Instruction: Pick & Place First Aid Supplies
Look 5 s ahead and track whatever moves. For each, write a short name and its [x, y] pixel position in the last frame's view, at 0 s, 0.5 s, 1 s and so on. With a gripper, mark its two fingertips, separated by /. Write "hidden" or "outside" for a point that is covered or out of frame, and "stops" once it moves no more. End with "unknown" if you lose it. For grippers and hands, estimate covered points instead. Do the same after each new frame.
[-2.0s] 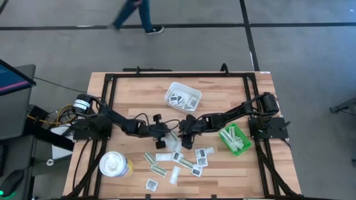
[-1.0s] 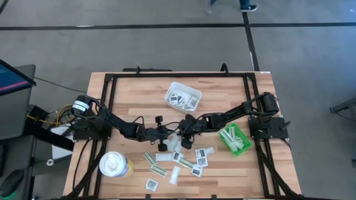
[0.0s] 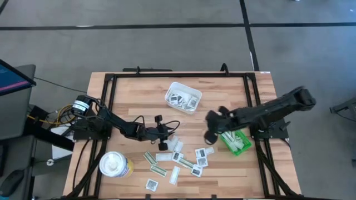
square wipe packet: [201, 153] [201, 153] [201, 153] [201, 153] [201, 153] [201, 153] [201, 153] [200, 153] [199, 152] [193, 140] [187, 110]
robot's right gripper: [207, 124]/[207, 124] [227, 135]/[227, 135] [240, 142]/[240, 142] [226, 143]/[227, 140] [206, 150]/[206, 147] [200, 153]/[200, 150] [199, 151]/[199, 147] [199, 153]/[198, 150] [198, 150]/[198, 150] [191, 142]/[191, 141] [188, 99]/[189, 98]

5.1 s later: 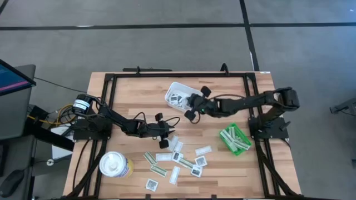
white bandage strip: [204, 151] [204, 151] hidden [204, 151] [204, 151] hidden hidden hidden [230, 133] hidden hidden
robot's right gripper: [187, 99]/[187, 98] [184, 110]/[186, 106] [200, 151]/[200, 146] [196, 151]/[195, 146] [197, 154]/[196, 149] [197, 151]/[197, 151] [204, 143]/[204, 143] [225, 134]/[225, 133] [211, 138]/[211, 135] [193, 157]/[193, 154] [191, 163]/[191, 161]

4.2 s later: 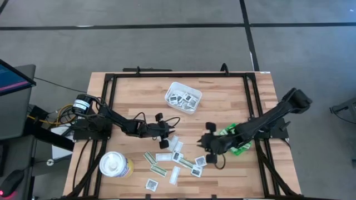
robot's left gripper: [175, 128]/[175, 131] [175, 128]/[175, 130] [175, 128]/[175, 130] [175, 128]/[175, 130] [175, 126]/[176, 129] [176, 126]/[176, 129] [179, 146]/[179, 147] [184, 165]/[184, 165] [183, 163]/[183, 163] [183, 162]/[183, 162] [185, 159]/[185, 161]
robot's right gripper: [198, 145]/[198, 142] [190, 162]/[190, 159] [191, 162]/[190, 159] [191, 163]/[191, 161] [190, 163]/[190, 160] [190, 164]/[190, 161] [190, 167]/[190, 165] [190, 167]/[190, 164] [190, 167]/[190, 164] [189, 165]/[189, 163] [192, 164]/[192, 161]

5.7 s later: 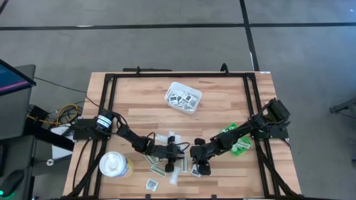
green-printed bandage strip: [184, 164] [182, 163] [182, 163] [183, 162] [187, 159] [204, 151] [221, 143] [234, 136] hidden [234, 137] [234, 137]
robot's right gripper: [193, 163]/[193, 161] [193, 163]/[193, 161] [188, 159]/[188, 157] [186, 156]/[187, 154] [186, 156]/[186, 154] [188, 155]/[188, 155] [214, 142]/[214, 142] [239, 137]/[240, 136] [219, 152]/[219, 148] [205, 166]/[205, 163] [200, 168]/[201, 165]

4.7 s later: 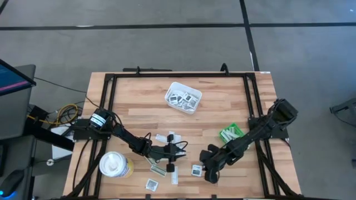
square wipe packet: [197, 171] [197, 171] [197, 171] [197, 171] [197, 172] [194, 149] [191, 127] [189, 105] stops
robot's left gripper: [186, 152]/[186, 155] [186, 153]/[186, 156] [186, 153]/[186, 156] [186, 153]/[186, 156] [186, 153]/[186, 156] [186, 153]/[186, 156] [186, 153]/[186, 156] [186, 153]/[186, 156] [186, 153]/[186, 156] [186, 153]/[186, 156] [177, 143]/[178, 148]
robot's right gripper: [203, 170]/[204, 166] [201, 169]/[202, 165] [201, 169]/[202, 165] [201, 169]/[202, 166] [200, 168]/[200, 167] [196, 151]/[196, 151] [195, 97]/[195, 97] [194, 95]/[194, 95] [190, 93]/[190, 92] [187, 106]/[189, 101] [209, 133]/[208, 127]

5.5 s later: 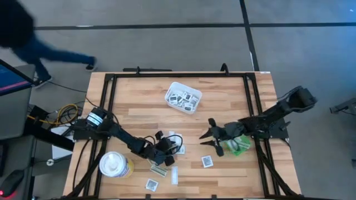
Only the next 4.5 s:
square wipe packet: [180, 149] [179, 148] [178, 147] [178, 147] [179, 145] stops
robot's left gripper: [175, 143]/[177, 147] [176, 145]/[176, 145] [178, 143]/[178, 143] [176, 140]/[177, 145] [176, 140]/[176, 142] [178, 140]/[178, 140] [177, 135]/[178, 138] [174, 135]/[176, 139] [178, 135]/[180, 139] [178, 133]/[180, 137]
robot's right gripper: [201, 143]/[200, 139] [193, 150]/[192, 146] [194, 148]/[193, 144] [194, 148]/[193, 144] [194, 148]/[193, 144] [195, 147]/[194, 143] [189, 150]/[188, 146] [184, 143]/[184, 142] stops

